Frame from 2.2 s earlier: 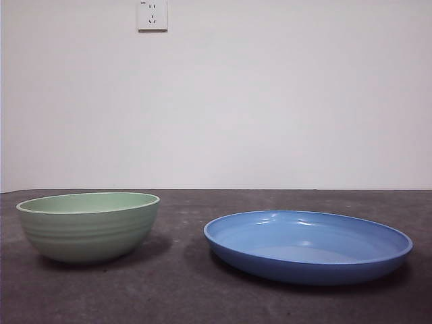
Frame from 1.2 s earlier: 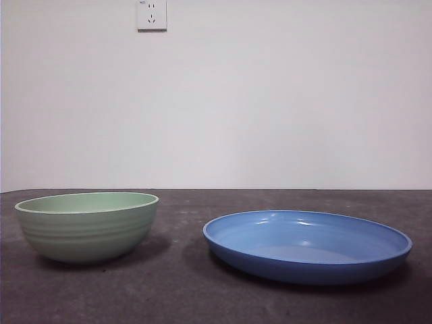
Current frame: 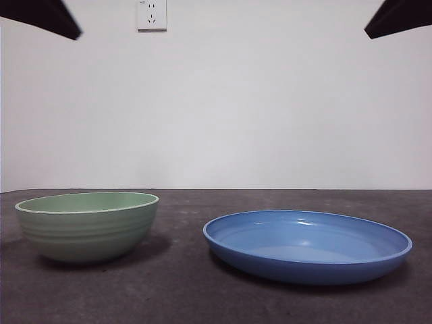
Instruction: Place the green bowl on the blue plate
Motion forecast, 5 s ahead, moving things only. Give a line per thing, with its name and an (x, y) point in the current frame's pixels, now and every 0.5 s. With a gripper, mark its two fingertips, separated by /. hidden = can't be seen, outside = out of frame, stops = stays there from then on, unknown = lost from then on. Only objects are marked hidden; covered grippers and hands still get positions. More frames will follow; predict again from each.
green bowl: (88, 227) (88, 227) (88, 227) (88, 227) (88, 227) (88, 227) (91, 227) (101, 214) (152, 171) (255, 162) (302, 207)
left gripper: (76, 38)/(81, 33) (82, 55)/(107, 26) (72, 70)/(118, 20) (51, 102)/(111, 58) (21, 176)/(94, 150) (16, 234)/(91, 213) (32, 229)/(69, 220) (51, 209)/(59, 208) (102, 170)/(111, 167) (201, 165)/(208, 161) (242, 203)/(250, 200)
right gripper: (365, 30)/(370, 37) (355, 17)/(381, 51) (346, 8)/(392, 64) (345, 8)/(396, 68) (345, 8)/(397, 68) (345, 8)/(396, 68) (345, 8)/(396, 68) (345, 8)/(396, 68) (344, 6)/(394, 65) (342, 1)/(391, 60) (341, 0)/(390, 59)

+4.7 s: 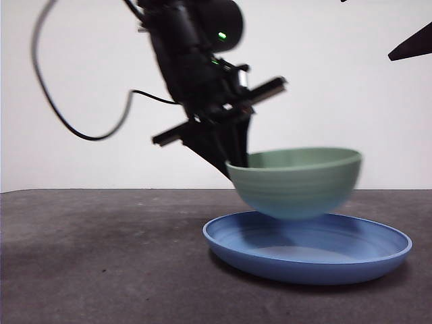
green bowl: (295, 183) (306, 221) (306, 223) stops
left gripper: (237, 185)/(244, 181) (245, 213)/(254, 209) (207, 130)/(247, 104) (161, 34)/(220, 10) (94, 4)/(134, 0) (62, 46)/(95, 3) (53, 63)/(83, 2) (55, 61)/(83, 0) (55, 61)/(83, 0) (55, 61)/(83, 0) (60, 58)/(88, 0)
right gripper: (341, 0)/(390, 59) (341, 0)/(390, 59) (339, 0)/(388, 58) (338, 0)/(387, 57) (338, 0)/(387, 57) (343, 5)/(393, 65) (362, 56)/(419, 106) (365, 144)/(421, 193) (359, 191)/(399, 230) (368, 207)/(398, 234) (366, 219)/(391, 236)

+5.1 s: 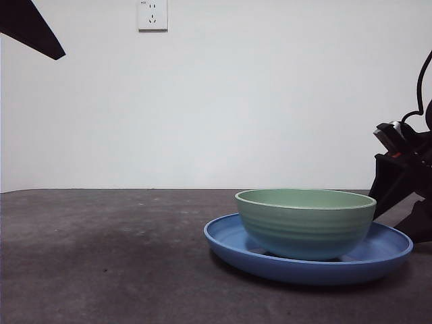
green bowl: (306, 225) (268, 195) (227, 184) (194, 214) (194, 220) stops
blue plate: (308, 248) (269, 215) (228, 204) (196, 235) (193, 243) stops
left gripper: (61, 57)/(88, 0) (63, 56)/(90, 0) (64, 55)/(92, 0) (65, 55)/(93, 0) (67, 53)/(95, 0) (67, 54)/(94, 0) (62, 54)/(87, 4) (69, 39)/(83, 21) (60, 41)/(68, 29) (54, 41)/(60, 34) outside
right gripper: (365, 220)/(389, 236) (330, 199)/(345, 206) (294, 193)/(303, 194) (265, 220)/(276, 222) (259, 206)/(298, 223) (290, 148)/(356, 167) outside outside outside outside outside

